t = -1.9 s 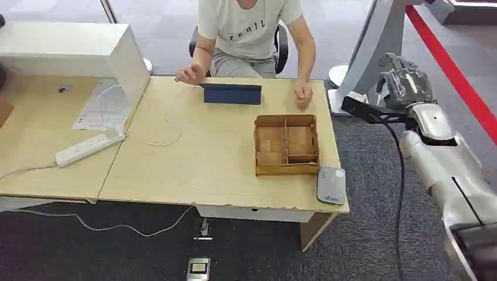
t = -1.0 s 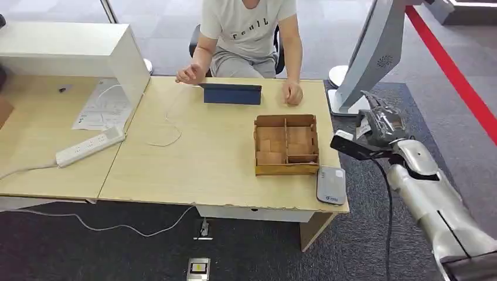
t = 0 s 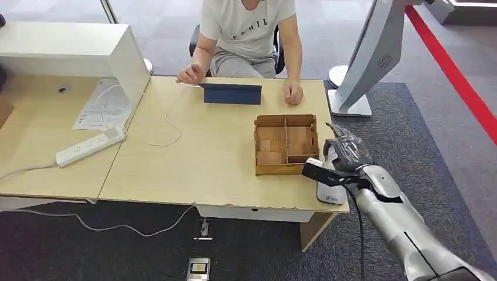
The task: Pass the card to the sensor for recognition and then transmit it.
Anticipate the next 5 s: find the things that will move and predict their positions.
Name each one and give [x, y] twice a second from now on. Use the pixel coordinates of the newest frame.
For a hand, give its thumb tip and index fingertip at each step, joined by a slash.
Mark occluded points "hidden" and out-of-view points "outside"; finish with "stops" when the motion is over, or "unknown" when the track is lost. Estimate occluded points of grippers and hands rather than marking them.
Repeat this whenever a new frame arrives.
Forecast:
white card: [332, 155] [334, 155] [335, 176] [340, 183] [335, 145] [319, 102] [286, 92] hidden hidden hidden [285, 90]
robot hand: [326, 157]/[326, 149] [328, 156]/[329, 148] [328, 178]/[330, 170] [334, 186]/[335, 178] [328, 147]/[330, 139] [312, 101]/[314, 93] [280, 92]/[276, 84] [280, 97]/[276, 88] [277, 107]/[272, 85] [284, 109]/[280, 75] [308, 98]/[307, 56]
human hand on the right: [286, 96]/[289, 102] [286, 96]/[289, 102] [256, 36]/[249, 41] [246, 24]/[241, 31] [250, 20]/[243, 26] [264, 30]/[258, 37] [265, 77]/[276, 82] [268, 92]/[278, 95] [273, 81]/[281, 88] [277, 77]/[283, 86] [279, 80]/[283, 88]

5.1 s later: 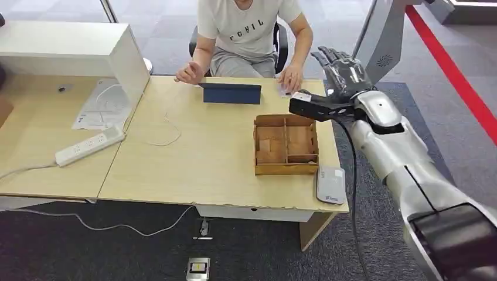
robot hand: [313, 95]/[312, 53] [401, 111]/[402, 67] [432, 147]/[427, 97] [390, 180]/[387, 126] [348, 213]/[346, 154] [320, 199]/[320, 147] [291, 185]/[294, 140] [294, 183]/[297, 139] [298, 181]/[300, 139] [301, 179]/[303, 139] [303, 181]/[304, 142]
human hand on the right: [280, 81]/[283, 88] [272, 95]/[277, 109] [275, 95]/[280, 102] stops

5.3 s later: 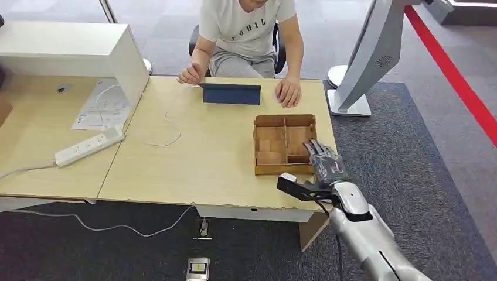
brown card: [306, 162] [305, 164] [303, 168] [302, 168] [297, 166] [293, 158] [287, 153] [283, 144] [281, 134] [286, 128] [292, 118]
robot hand: [304, 182]/[304, 144] [307, 174]/[305, 158] [307, 172]/[306, 162] [306, 172]/[305, 163] [301, 168]/[299, 159] [297, 158]/[296, 148] [291, 153]/[289, 143] [287, 144]/[284, 135] [285, 134]/[282, 125] [291, 127]/[288, 117] [297, 116]/[296, 106]
human hand on the right: [276, 95]/[280, 102] [276, 95]/[280, 102] [276, 95]/[280, 102] [276, 95]/[280, 102] [276, 95]/[280, 102] [276, 95]/[280, 102] [276, 95]/[280, 102] [276, 94]/[280, 101] [276, 90]/[280, 97] [272, 85]/[277, 93] [280, 104]/[291, 109]

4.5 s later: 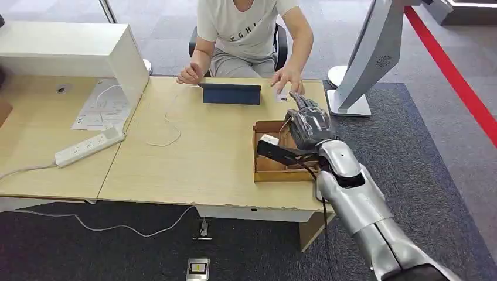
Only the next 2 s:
brown card: [286, 128] [292, 118] [306, 121] [305, 97] [288, 86]
robot hand: [291, 127]/[288, 117] [297, 116]/[296, 106] [311, 118]/[309, 108] [313, 129]/[316, 92] [320, 128]/[329, 85]
human hand on the right: [272, 85]/[277, 93] [280, 104]/[291, 109] [299, 105]/[309, 108] [301, 93]/[309, 93] [286, 83]/[291, 86]

